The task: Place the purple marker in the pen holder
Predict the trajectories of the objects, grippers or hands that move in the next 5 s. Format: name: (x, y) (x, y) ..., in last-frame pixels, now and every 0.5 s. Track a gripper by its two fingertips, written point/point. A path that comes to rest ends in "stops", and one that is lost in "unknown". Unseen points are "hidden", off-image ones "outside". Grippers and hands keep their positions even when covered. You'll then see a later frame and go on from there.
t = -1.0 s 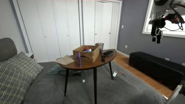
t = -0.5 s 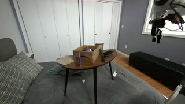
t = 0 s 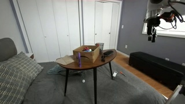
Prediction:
gripper: (154, 42)/(150, 41) (137, 39)/(138, 38) (125, 38)/(126, 38) (121, 39)/(123, 39) (102, 46)/(102, 48) (90, 50)/(88, 54) (84, 53)/(81, 57) (84, 53)/(81, 58) (82, 54)/(79, 58) (81, 56)/(79, 59) (80, 56)/(79, 58)

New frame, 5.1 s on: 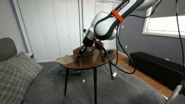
purple marker: (80, 59) (83, 48) (88, 43) (93, 39) (98, 37) (100, 39) (100, 42) (101, 45) (101, 47) (101, 49) (101, 49)
gripper: (79, 56)/(79, 57) (82, 45)/(81, 46) (89, 32)/(89, 33) (90, 34)/(89, 35) (98, 34)/(97, 34) (99, 35)/(98, 36) (100, 38)/(99, 39) (100, 41)/(99, 41) (101, 40)/(97, 41) (103, 34)/(97, 35) (112, 28)/(106, 28)

